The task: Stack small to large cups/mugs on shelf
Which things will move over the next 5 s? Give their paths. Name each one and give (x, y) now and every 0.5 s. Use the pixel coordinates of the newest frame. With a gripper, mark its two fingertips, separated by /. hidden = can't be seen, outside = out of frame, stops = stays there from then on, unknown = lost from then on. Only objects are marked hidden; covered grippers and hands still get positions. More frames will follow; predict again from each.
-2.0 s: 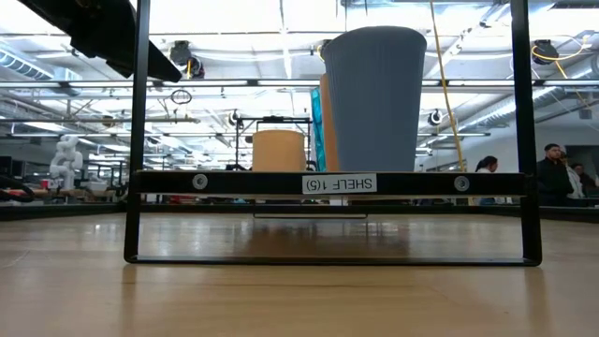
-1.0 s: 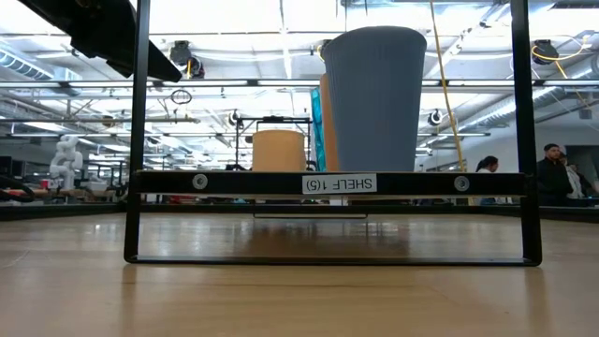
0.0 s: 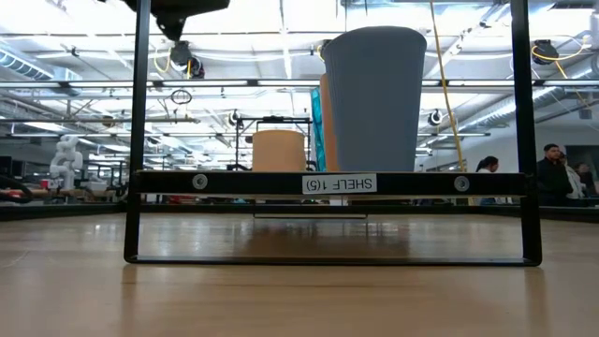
clear glass mug: hidden (518, 0) (438, 0) (359, 0) (315, 0) (298, 0) (285, 0) (270, 0) (254, 0) (241, 0) (241, 0)
robot's left gripper: (227, 0)/outside (250, 17)/(247, 6) (251, 21)/(246, 9) outside outside outside outside outside outside outside outside

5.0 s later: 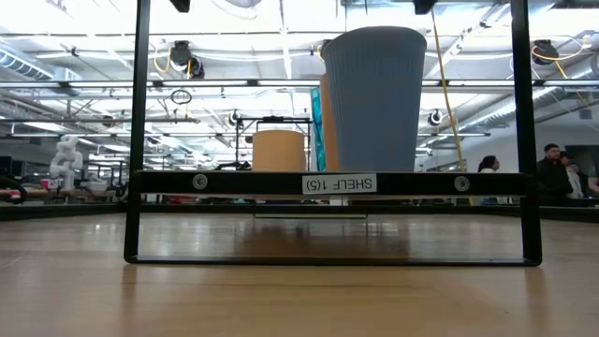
clear glass mug: (241, 0) hidden hidden (248, 0) (248, 0) (249, 0) (249, 0) (253, 6) (266, 38) (245, 70) (263, 103)
robot's left gripper: outside outside outside outside outside outside outside outside (241, 12)/(241, 11) (219, 48)/(219, 47) (236, 82)/(236, 81)
robot's right gripper: outside outside/(379, 5) outside/(379, 4) outside/(379, 6) outside/(379, 6) outside/(378, 9) stops

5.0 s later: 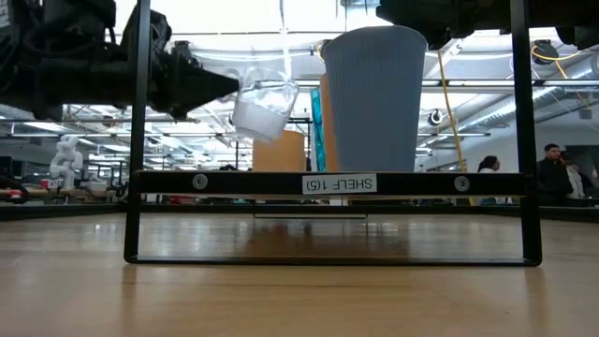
clear glass mug: (263, 103) (267, 116) (271, 130) (275, 143) stops
robot's left gripper: (236, 82)/(236, 81) (244, 100)/(244, 100) (246, 116)/(246, 115) (245, 131)/(244, 129) (244, 133)/(244, 132) (244, 128)/(243, 126) (240, 124)/(240, 123) (239, 131)/(238, 129) (237, 118)/(236, 115) (226, 100)/(224, 97) (214, 92)/(211, 88)

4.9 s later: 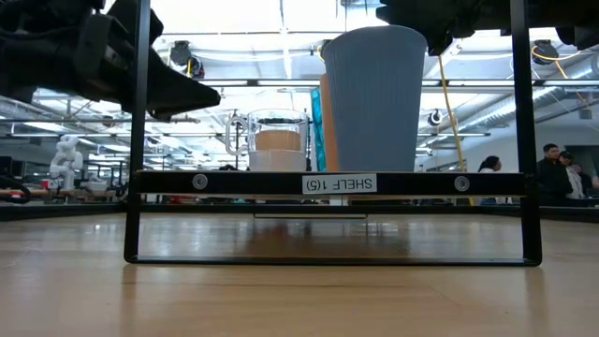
robot's left gripper: (218, 97)/(215, 94) (194, 87)/(188, 83) (154, 87)/(146, 83) (97, 73)/(82, 68) (8, 77)/outside outside outside outside outside outside outside
robot's right gripper: (383, 0)/(380, 13) (383, 0)/(380, 13) (383, 8)/(380, 20) outside/(386, 13) (394, 6)/(388, 23) (395, 15)/(389, 31) stops

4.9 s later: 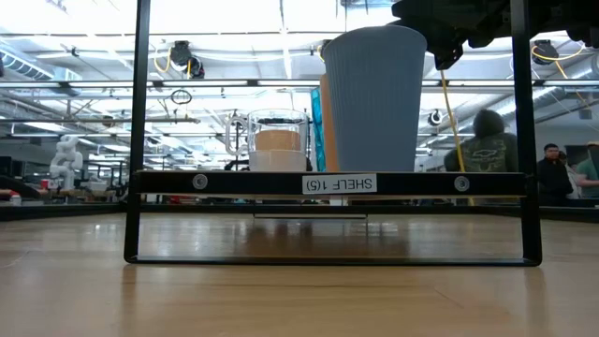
wooden mug with cord: hidden hidden hidden hidden (0, 170) (3, 117) (25, 60) (67, 32) (92, 34) (116, 40) (151, 48)
robot's left gripper: outside outside outside outside outside outside outside outside (29, 41)/(2, 30) (54, 51)/(36, 43) (108, 57)/(95, 50)

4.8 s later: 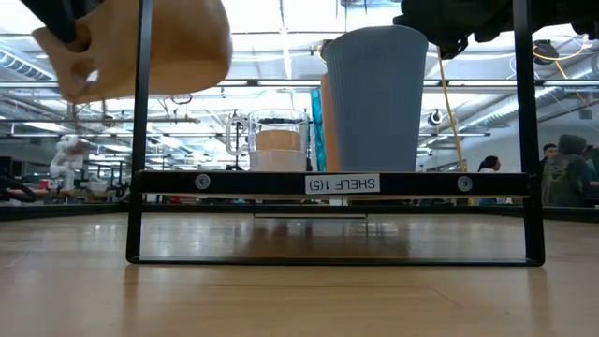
wooden mug with cord: (139, 40) (168, 59) (196, 78) (216, 96) (232, 113) (245, 118) (256, 121) (260, 121) (264, 121) stops
robot's left gripper: (84, 50)/(69, 42) (133, 77)/(121, 73) (149, 95)/(136, 92) (165, 116)/(151, 114) (179, 137)/(162, 137) (189, 131)/(169, 129) (205, 117)/(186, 115) (216, 108)/(199, 105) (211, 49)/(197, 42) (130, 96)/(116, 92) (151, 118)/(150, 118)
robot's right gripper: (404, 10)/(396, 23) (404, 8)/(397, 20) outside/(403, 7) outside/(403, 12) (412, 3)/(404, 14) (412, 3)/(404, 14) (412, 7)/(404, 18) stops

